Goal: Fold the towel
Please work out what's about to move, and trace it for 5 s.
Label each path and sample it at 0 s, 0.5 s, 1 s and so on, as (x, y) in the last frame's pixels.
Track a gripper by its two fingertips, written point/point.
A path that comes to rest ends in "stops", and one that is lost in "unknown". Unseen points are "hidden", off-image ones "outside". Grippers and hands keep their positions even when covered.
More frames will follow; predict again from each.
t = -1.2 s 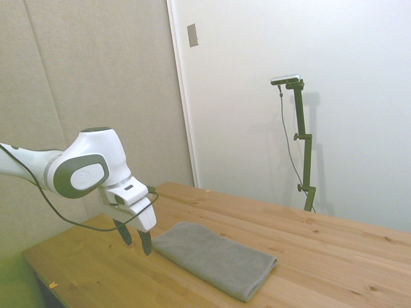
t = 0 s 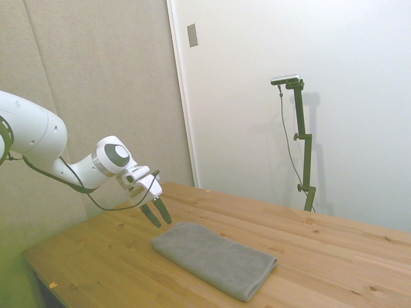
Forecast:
gray towel: (216, 259) (216, 259) (216, 259) (216, 259) (217, 259) (218, 259) (215, 253) (220, 251) (228, 260) (240, 267) (243, 269)
gripper: (172, 221)/(163, 224) (173, 224)/(164, 229) (176, 229)/(168, 234) (183, 232)/(174, 237) (186, 233)/(177, 237) (185, 235)/(178, 237) (181, 220)/(179, 220) (198, 221)/(198, 221) (232, 241)/(232, 241) (248, 250)/(248, 250) (253, 253)/(250, 250)

